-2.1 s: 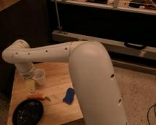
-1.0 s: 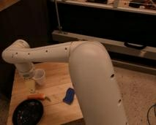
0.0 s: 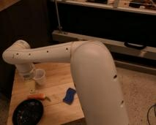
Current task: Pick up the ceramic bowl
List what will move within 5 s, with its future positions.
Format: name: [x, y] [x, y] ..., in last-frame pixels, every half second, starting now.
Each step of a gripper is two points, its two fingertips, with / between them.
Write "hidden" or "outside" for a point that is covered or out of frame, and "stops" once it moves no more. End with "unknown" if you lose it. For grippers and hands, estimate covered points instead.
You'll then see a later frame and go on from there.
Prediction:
robot's right gripper: [35, 76]/[34, 93] [42, 82]/[37, 102] [59, 88]/[48, 102] [57, 89]/[47, 102] [51, 88]/[41, 100] [48, 91]/[38, 103] [45, 93]/[35, 106] [41, 97]/[32, 109] [42, 96]/[33, 108] [45, 97]/[34, 111] [49, 95]/[36, 111]

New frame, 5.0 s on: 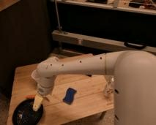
black ceramic bowl: [28, 113] [28, 113] [28, 113] [28, 113] [27, 114] [26, 115] [25, 116] [25, 116] [25, 116] [25, 117] [27, 118]
robot's right gripper: [49, 95]/[36, 111] [47, 98]/[36, 111] [44, 100]/[34, 112] [42, 101]/[32, 113] [41, 104]/[30, 116] [42, 105]/[32, 115] [41, 106]/[33, 114] [41, 106]/[33, 114] [41, 106]/[33, 114] [39, 107]/[34, 112] [37, 108]/[36, 109]

